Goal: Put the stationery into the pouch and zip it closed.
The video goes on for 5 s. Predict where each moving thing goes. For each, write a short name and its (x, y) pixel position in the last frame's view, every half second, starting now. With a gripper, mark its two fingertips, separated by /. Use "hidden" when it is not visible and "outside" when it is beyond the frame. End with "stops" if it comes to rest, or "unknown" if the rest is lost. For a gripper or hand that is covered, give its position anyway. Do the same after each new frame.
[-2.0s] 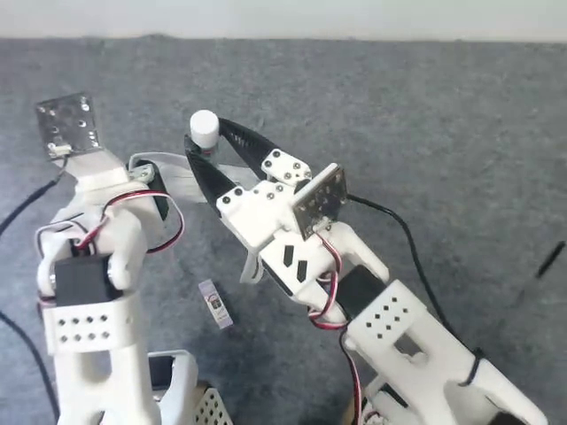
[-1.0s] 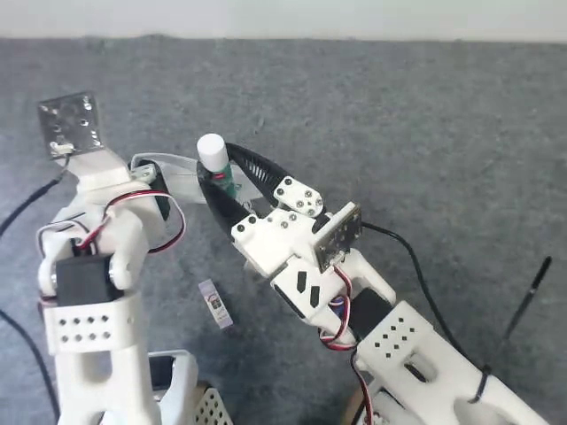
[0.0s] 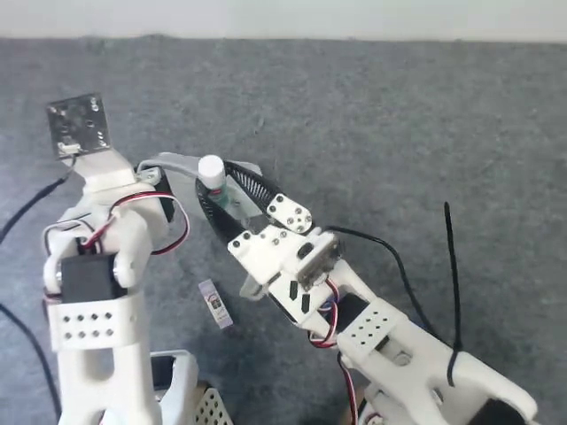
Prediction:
translucent zipper pouch: (201, 186) (197, 184) (194, 177) (195, 176) (186, 177) (171, 179) (170, 179) (170, 179) (170, 179) (163, 178) (161, 178)
green glue stick with white cap: (219, 186) (218, 210) (184, 174) (185, 174) (180, 176) (170, 179) (169, 179) stops
left gripper: (136, 178)/(144, 178) (130, 178)/(138, 178) (127, 177)/(135, 177) (127, 177)/(135, 177) (118, 179)/(126, 178) (103, 183)/(111, 181) (102, 183)/(110, 181) (102, 183)/(110, 181) (102, 183)/(110, 181) (95, 185)/(103, 182) (94, 185)/(102, 182)
right gripper: (198, 181)/(224, 162) (196, 208)/(210, 189) (204, 208)/(230, 173) (231, 200)/(258, 167) (265, 212)/(293, 184) (304, 236)/(331, 215) (328, 279)/(352, 256) (330, 311)/(350, 285) (327, 323)/(347, 294) (328, 315)/(348, 289) (334, 309)/(347, 291)

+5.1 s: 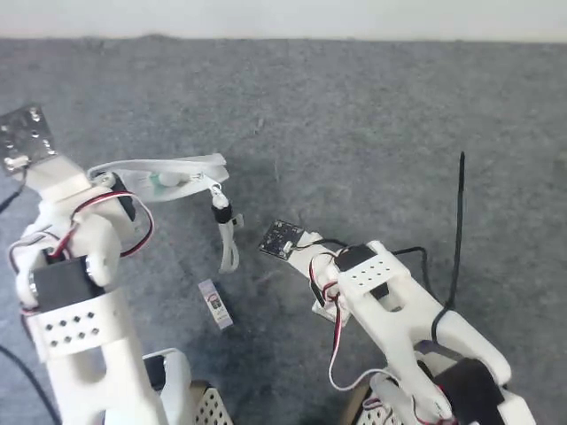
translucent zipper pouch: (161, 178) (161, 178) (161, 178) (161, 178) (161, 178) (161, 178) (161, 178) (192, 177) (219, 180) (227, 183) (227, 183)
green glue stick with white cap: (165, 179) (165, 179) (165, 179) (165, 179) (165, 179) (165, 179) (165, 179) (184, 175) (206, 176) (214, 179) (214, 178)
blue capped pen: hidden (377, 321) hidden hidden (335, 226) (309, 222) (280, 212) (281, 203) (273, 178) (256, 164) (238, 166)
left gripper: (94, 185)/(102, 182) (94, 185)/(102, 182) (94, 185)/(102, 182) (94, 185)/(102, 182) (94, 185)/(102, 182) (94, 185)/(102, 182) (94, 185)/(102, 182) (124, 174)/(132, 173) (151, 166)/(159, 166) (160, 164)/(168, 165) (160, 164)/(168, 165)
right gripper: (335, 308)/(346, 292) (338, 303)/(347, 292) (341, 288)/(352, 275) (332, 263)/(344, 248) (306, 225)/(322, 209) (276, 210)/(294, 194) (250, 197)/(271, 181) (259, 192)/(285, 174) (255, 172)/(285, 152) (237, 158)/(267, 140) (217, 158)/(247, 142)

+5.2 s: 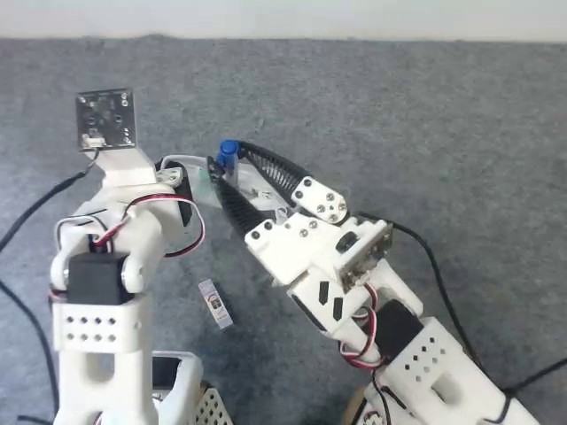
translucent zipper pouch: (227, 183) (226, 186) (226, 188) (226, 187) (228, 185) (216, 183) (183, 181) (134, 177) (118, 177) stops
green glue stick with white cap: (214, 178) (214, 180) (214, 182) (210, 181) (207, 180) (198, 179) (175, 179) (129, 185) (112, 187) stops
blue capped pen: (230, 166) (241, 187) (252, 208) (229, 204) (219, 191) (201, 182) (175, 184) (131, 189) (113, 190) stops
left gripper: (160, 164)/(168, 165) (160, 164)/(168, 165) (160, 164)/(168, 165) (162, 165)/(170, 166) (164, 168)/(172, 169) (150, 170)/(158, 170) (112, 175)/(120, 174) (64, 184)/(72, 181) (49, 187)/(57, 182) stops
right gripper: (209, 158)/(238, 143) (231, 186)/(253, 171) (253, 214)/(268, 200) (231, 213)/(246, 198) (223, 209)/(245, 188) (228, 222)/(253, 197) (234, 243)/(258, 217) (220, 268)/(243, 240) (203, 289)/(224, 262) (196, 306)/(218, 279) (201, 311)/(221, 287)

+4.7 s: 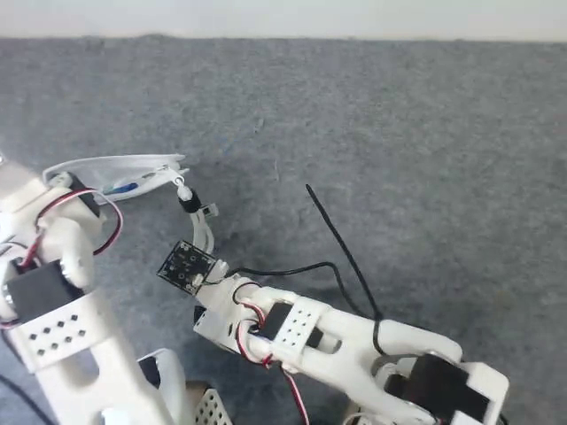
translucent zipper pouch: (118, 177) (118, 177) (118, 177) (118, 177) (118, 177) (118, 177) (118, 177) (118, 177) (118, 177) (118, 177) (144, 183)
green glue stick with white cap: (112, 187) (112, 187) (112, 187) (112, 187) (112, 187) (112, 187) (112, 187) (112, 187) (112, 187) (112, 187) (128, 185)
blue capped pen: (113, 190) (113, 190) (113, 190) (113, 190) (113, 190) (113, 190) (113, 190) (113, 190) (113, 190) (113, 190) (132, 188)
left gripper: (49, 187)/(57, 182) (49, 187)/(57, 182) (49, 187)/(57, 182) (49, 187)/(57, 182) (49, 187)/(57, 182) (49, 187)/(57, 182) (49, 187)/(57, 182) (49, 187)/(57, 182) (49, 187)/(57, 182) (49, 187)/(57, 183) (71, 184)/(80, 181)
right gripper: (198, 310)/(219, 283) (204, 311)/(223, 289) (208, 310)/(225, 295) (215, 305)/(228, 295) (243, 293)/(256, 282) (242, 287)/(255, 276) (239, 287)/(252, 275) (247, 274)/(259, 262) (272, 247)/(286, 237) (299, 223)/(315, 216) (319, 200)/(337, 195)

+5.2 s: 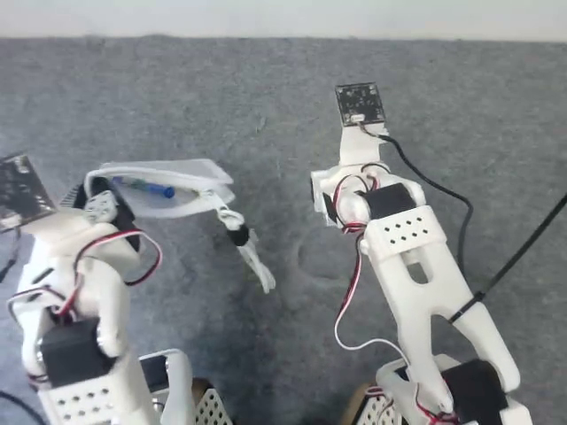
translucent zipper pouch: (161, 188) (185, 194) (208, 201) stops
blue capped pen: (144, 186) (169, 191) (193, 197) (196, 198) (197, 198) (197, 198) (197, 198) (197, 199) (197, 199) hidden hidden
small pencil lead case: hidden hidden (353, 168) (321, 193) (294, 206) (269, 216) (242, 228) (243, 226) (237, 219) (229, 208) (224, 208)
left gripper: (86, 182)/(96, 179) (113, 178)/(123, 178) (141, 174)/(150, 177) (144, 176)/(153, 179) stops
right gripper: (326, 190)/(345, 186) (331, 174)/(353, 171) (337, 157)/(361, 157) (301, 183)/(327, 180) (275, 199)/(299, 190) (250, 212)/(274, 198) (224, 229)/(247, 209) (224, 228)/(247, 206) (216, 221)/(239, 200) (209, 207)/(230, 188) (207, 207)/(227, 189)

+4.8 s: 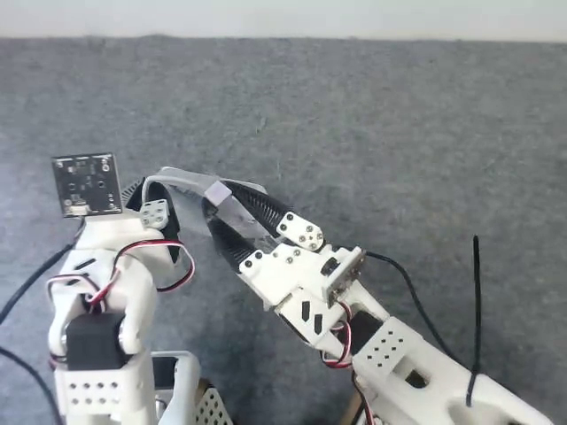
translucent zipper pouch: (210, 204) (210, 205) (210, 206) (210, 207) (209, 205) (210, 202) (212, 202) (212, 202) (201, 202) (190, 201) (179, 200)
blue capped pen: hidden hidden hidden (198, 208) (192, 201) hidden (197, 197) (195, 196) (186, 196) (174, 195) (162, 194)
small pencil lead case: (223, 202) (226, 217) (229, 231) (226, 236) (214, 226) (215, 217) (227, 214) (228, 213) (221, 212) (211, 210) (201, 207)
left gripper: (144, 178)/(153, 182) (145, 178)/(154, 182) (146, 179)/(155, 183) (145, 178)/(154, 183) (144, 178)/(152, 182) (145, 178)/(154, 182) (146, 178)/(155, 182) (145, 178)/(154, 182) (134, 178)/(143, 182) (121, 180)/(131, 182) (109, 181)/(118, 182)
right gripper: (205, 199)/(225, 182) (211, 218)/(231, 199) (218, 236)/(237, 217) (214, 242)/(234, 222) (198, 229)/(217, 209) (191, 222)/(211, 197) (201, 228)/(225, 196) (218, 239)/(244, 205) (225, 243)/(250, 209) (222, 244)/(247, 211) (220, 245)/(243, 213)

